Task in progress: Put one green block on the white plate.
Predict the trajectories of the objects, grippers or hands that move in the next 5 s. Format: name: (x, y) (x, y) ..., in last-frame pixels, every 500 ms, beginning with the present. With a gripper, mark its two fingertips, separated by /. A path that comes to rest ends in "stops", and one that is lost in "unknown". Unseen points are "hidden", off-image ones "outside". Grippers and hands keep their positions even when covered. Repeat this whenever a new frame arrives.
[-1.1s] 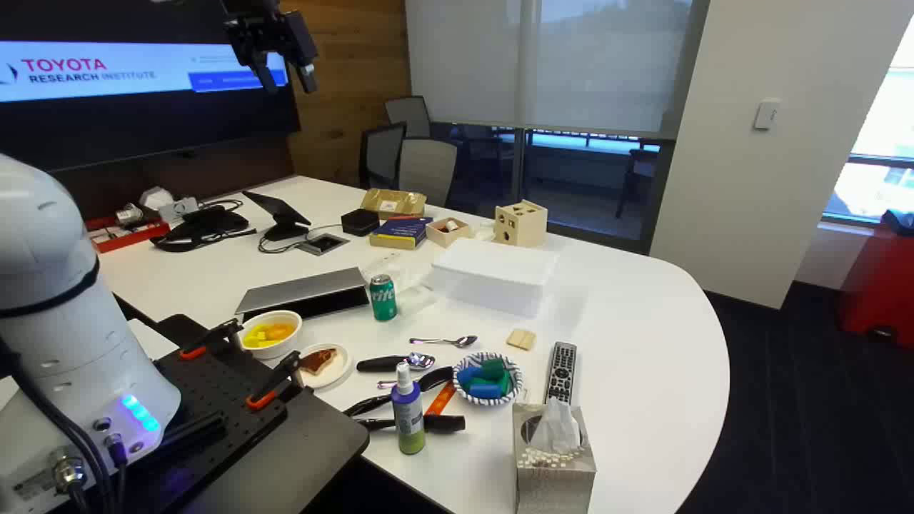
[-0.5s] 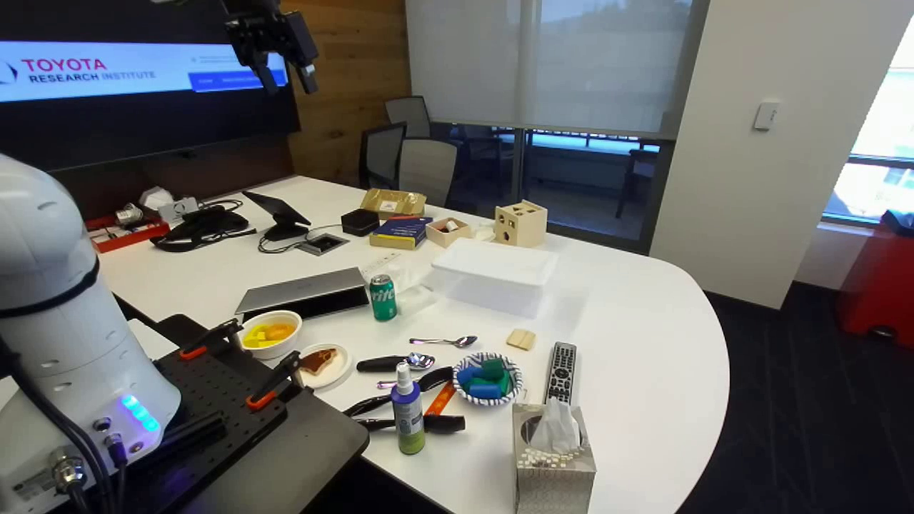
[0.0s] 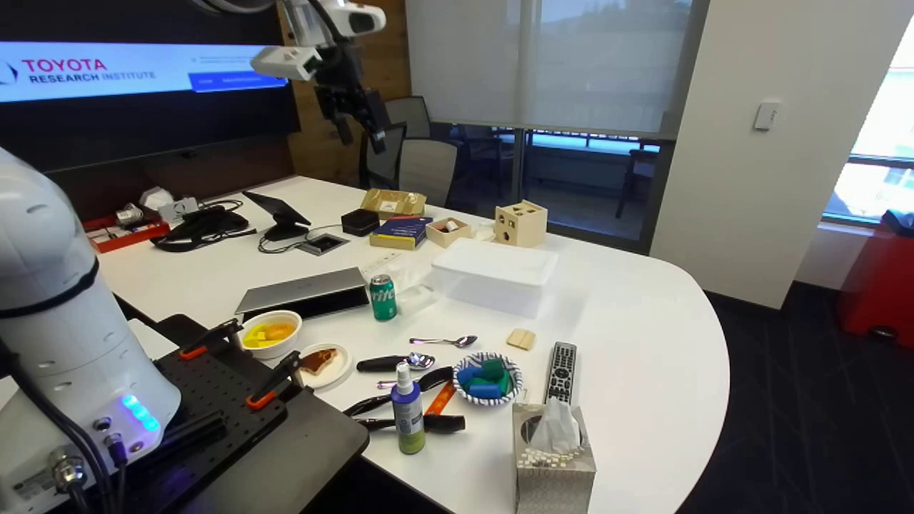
green block: (493, 370) (493, 370) (493, 370) (493, 370) (493, 370) (492, 370) (491, 371) (485, 356) (448, 286) (371, 272) (332, 295)
gripper: (381, 150)/(350, 142) (433, 242)/(414, 222) (469, 300)/(456, 276) (505, 354)/(493, 326) (510, 365)/(499, 335) (495, 379)/(487, 347) (494, 380)/(489, 362) (495, 366)/(491, 351) (455, 298)/(449, 286) (377, 280)/(372, 269) (331, 304)/(332, 295)

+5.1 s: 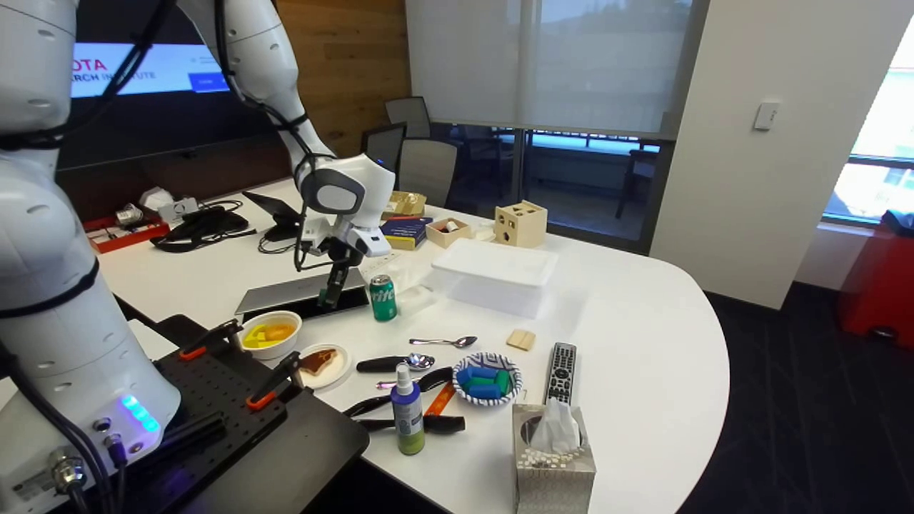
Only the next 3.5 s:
green block: (327, 298) (328, 320) (323, 337) (326, 351) (332, 358) stops
gripper: (329, 307)/(331, 298) (331, 330)/(334, 320) (324, 347)/(327, 337) (326, 361)/(330, 351) (331, 365)/(337, 355) (339, 367)/(348, 349) (361, 336)/(368, 313) (372, 287)/(370, 266)

